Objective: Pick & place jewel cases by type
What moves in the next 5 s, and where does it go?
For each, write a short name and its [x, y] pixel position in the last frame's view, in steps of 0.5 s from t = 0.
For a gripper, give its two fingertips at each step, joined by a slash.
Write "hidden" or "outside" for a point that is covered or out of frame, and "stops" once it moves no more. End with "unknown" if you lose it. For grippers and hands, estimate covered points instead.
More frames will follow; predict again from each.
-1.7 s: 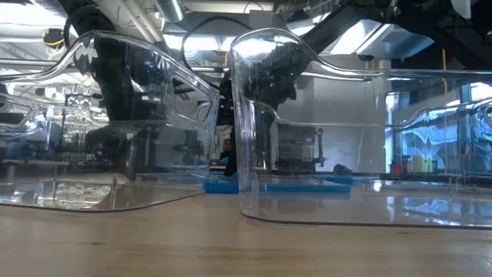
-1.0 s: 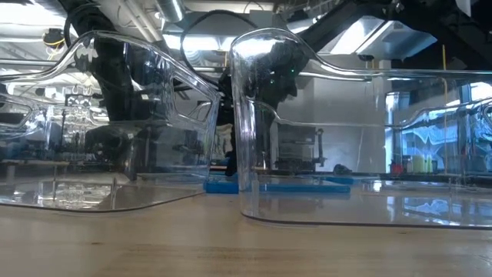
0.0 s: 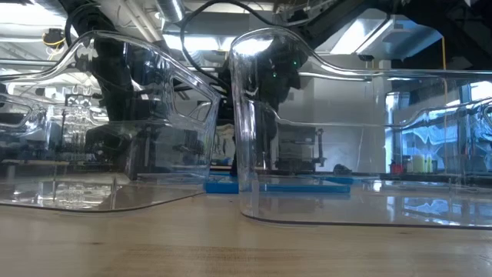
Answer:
clear jewel case with black insert: [183, 178] [183, 178] [183, 178] [183, 178] [182, 176] [181, 175] [182, 174] [182, 172] [181, 170] stops
robot's left gripper: [152, 171]/[137, 180] [152, 171]/[137, 180] [157, 169]/[137, 179] [164, 168]/[142, 180] [169, 162]/[148, 177] [165, 163]/[149, 174] [163, 161]/[152, 169] [162, 153]/[154, 159] [161, 152]/[156, 156] [162, 147]/[159, 150] [161, 148]/[160, 149]
robot's right gripper: [234, 173]/[234, 174] [231, 182]/[231, 181] [226, 183]/[227, 182] [225, 182]/[225, 182] stops

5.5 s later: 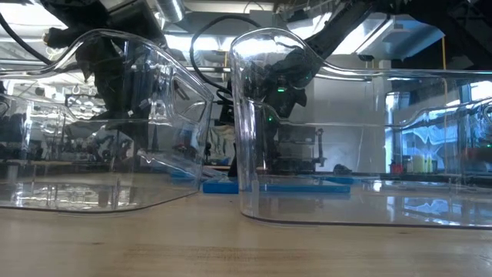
clear jewel case with black insert: [181, 166] [182, 156] [185, 138] stops
blue jewel case: [276, 185] [283, 186] [301, 187] stops
clear plastic bin: [364, 142] [366, 139] [369, 132] stops
robot's left gripper: [161, 148]/[160, 149] [171, 135]/[170, 135] [207, 98]/[206, 99] [208, 102]/[208, 102] stops
robot's right gripper: [223, 182]/[223, 182] [224, 184]/[222, 183] [213, 180]/[209, 180] [215, 181]/[211, 181] [221, 176]/[218, 176] [244, 146]/[240, 143] [243, 127]/[239, 124] [236, 91]/[230, 89] [224, 81]/[216, 79] [220, 102]/[211, 100] [221, 108]/[211, 105]

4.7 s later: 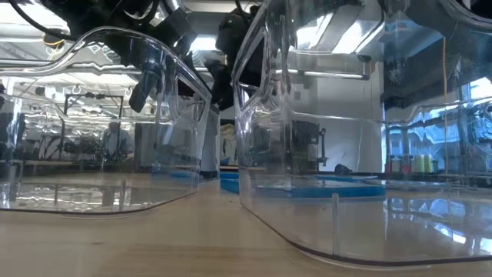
clear jewel case with black insert: [186, 138] [188, 138] [190, 138] [193, 138] stops
robot's left gripper: [210, 101]/[210, 101] [210, 100]/[210, 101] [210, 100]/[210, 101] [209, 101]/[209, 101] [207, 93]/[207, 93] [199, 47]/[199, 47] [191, 62]/[194, 61] [181, 79]/[185, 72] [186, 92]/[194, 86] [192, 101]/[200, 98] [190, 109]/[198, 106]
robot's right gripper: [221, 107]/[211, 104] [221, 108]/[211, 105] [221, 116]/[212, 112] [227, 118]/[222, 117] [230, 120]/[228, 119] stops

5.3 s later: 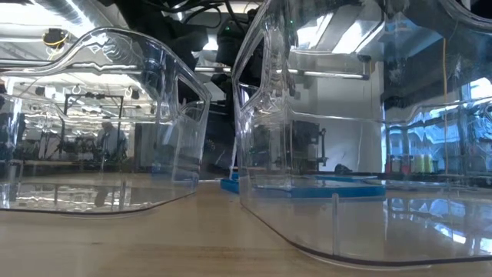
clear jewel case with black insert: [196, 138] [198, 138] [196, 127] [167, 94] [146, 67] [130, 58] [104, 93] [81, 129] [73, 167] [68, 191] [68, 191]
robot's left gripper: [192, 109]/[197, 107] [193, 109]/[195, 108] [193, 107]/[194, 107] [158, 48]/[159, 45] [127, 26]/[129, 22] outside [24, 35]/[27, 28] [33, 64]/[36, 56] outside/[6, 67] [9, 33]/[18, 7] [102, 45]/[110, 37]
robot's right gripper: [230, 120]/[228, 120] [232, 122]/[228, 122] [245, 85]/[239, 86] [254, 69]/[250, 72] [257, 77]/[255, 80] [258, 78]/[258, 82] [255, 76]/[257, 81] [250, 74]/[252, 78] [250, 74]/[252, 78] [251, 74]/[252, 79] [244, 71]/[246, 76]

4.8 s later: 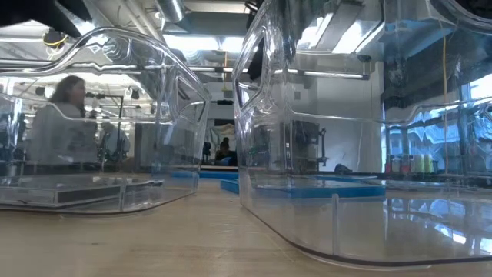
blue jewel case: [301, 187] [301, 187] [301, 187] [301, 187] [301, 187] [301, 187] [301, 187] [301, 187] [303, 187] [293, 187] [270, 185]
robot's left gripper: [82, 38]/[90, 25] [121, 44]/[130, 42] [159, 69]/[166, 69] [203, 112]/[208, 110] [236, 123]/[238, 121] [231, 135]/[229, 133] [233, 132]/[231, 129] [231, 134]/[229, 131] [218, 145]/[213, 142] [212, 149]/[206, 147] [210, 151]/[203, 150]
robot's right gripper: [249, 73]/[251, 78] [230, 78]/[234, 83] [242, 90]/[246, 95] [255, 97]/[260, 102] [280, 113]/[280, 117] [318, 145]/[318, 147] [327, 138]/[323, 142] [334, 152]/[325, 151] [336, 174]/[327, 172] [326, 185]/[319, 182] [299, 182]/[297, 179]

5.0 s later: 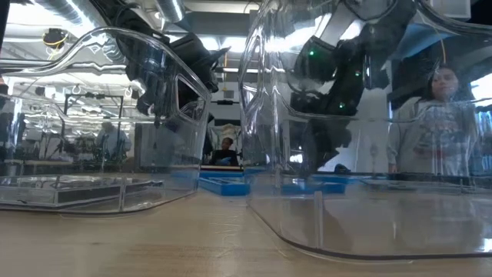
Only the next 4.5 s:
blue jewel case: [270, 185] [259, 183] [254, 182] [249, 181] [247, 180] stops
robot's left gripper: [210, 151]/[203, 150] [199, 161]/[191, 164] [200, 160]/[192, 162] [220, 136]/[219, 128] [219, 161]/[222, 151] [218, 175]/[222, 164] [225, 163]/[228, 154] [216, 168]/[220, 163] [215, 181]/[219, 174] [217, 174]/[221, 163]
robot's right gripper: [299, 182]/[297, 179] [288, 188]/[291, 187] [277, 171]/[281, 170] [300, 168]/[294, 160] [300, 174]/[293, 165] [294, 195]/[286, 184] [291, 193]/[283, 183] [291, 194]/[283, 183] [286, 191]/[279, 181] [280, 188]/[274, 178]

